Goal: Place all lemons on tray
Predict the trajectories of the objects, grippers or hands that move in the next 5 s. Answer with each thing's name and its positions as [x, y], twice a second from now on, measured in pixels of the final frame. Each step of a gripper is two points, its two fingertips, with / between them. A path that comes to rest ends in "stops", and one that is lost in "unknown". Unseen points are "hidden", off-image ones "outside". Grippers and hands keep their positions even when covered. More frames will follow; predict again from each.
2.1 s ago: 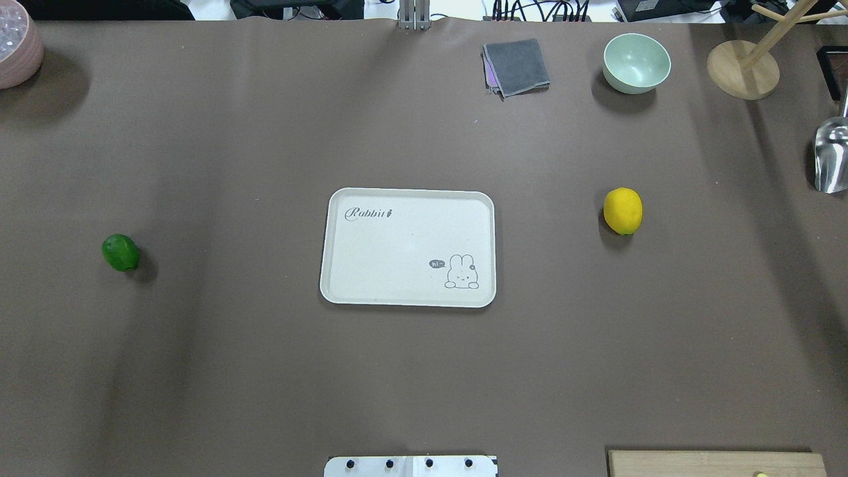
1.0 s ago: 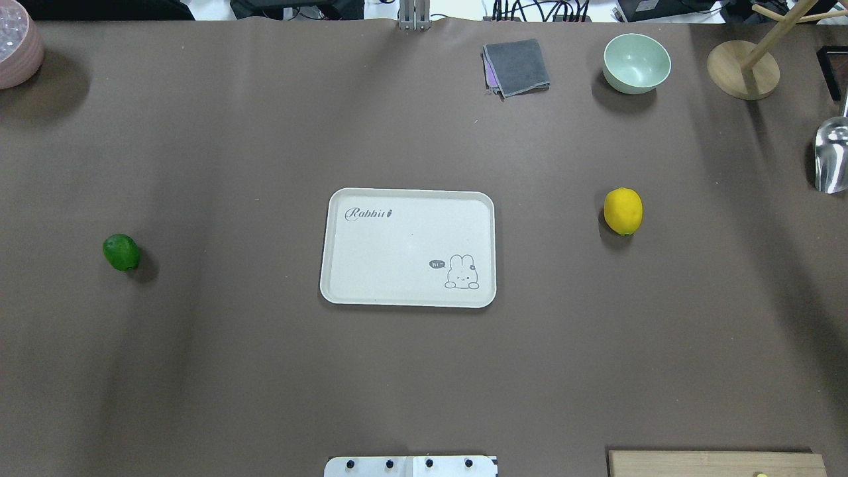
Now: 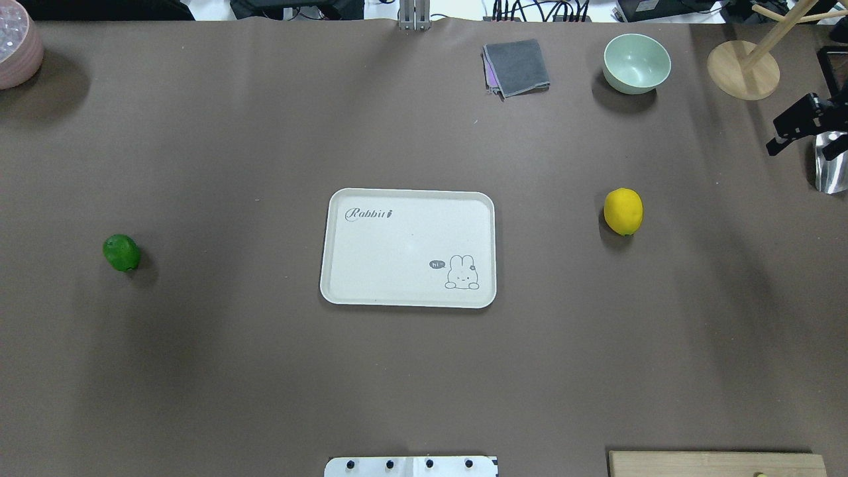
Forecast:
green lime: [121, 252] [121, 252] [121, 252] [121, 252] [121, 252] [121, 252] [124, 253] [127, 259] [187, 226] [283, 183] [348, 206]
yellow lemon: [623, 211] [623, 211] [623, 211] [623, 211] [623, 211] [623, 211] [622, 211] [613, 208] [563, 195] [503, 194] [486, 213]
robot's left gripper: outside [8, 219]/[60, 211] [78, 240]/[127, 231] [84, 248]/[131, 240] [86, 250]/[133, 241] [97, 248]/[143, 240] [112, 257]/[151, 249] [117, 267]/[145, 259] [169, 227]/[196, 220] [272, 183]/[299, 178] [342, 211]/[369, 209]
robot's right gripper: [771, 151]/[823, 155] [702, 159]/[752, 160] [651, 171]/[698, 169] [623, 196]/[668, 193] [613, 204]/[656, 200] [609, 209]/[651, 205] [603, 211]/[642, 207] [600, 209]/[629, 206] [543, 182]/[575, 183] [486, 188]/[516, 188] [469, 211]/[497, 208]

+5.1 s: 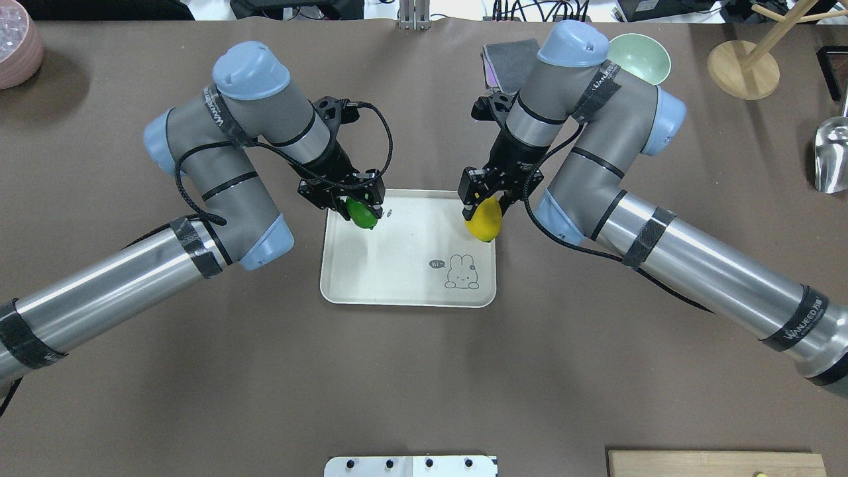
robot's left gripper: [348, 214]/[375, 212] [342, 216]/[384, 213] [318, 199]/[362, 194] [194, 130]/[239, 124] [17, 113]/[71, 123] outside outside outside outside stops
robot's right gripper: [468, 215]/[497, 212] [467, 222]/[496, 222] [460, 218]/[503, 220] [486, 175]/[529, 180] [565, 164]/[606, 172] [662, 208]/[695, 200] [764, 192]/[804, 182] outside outside outside outside

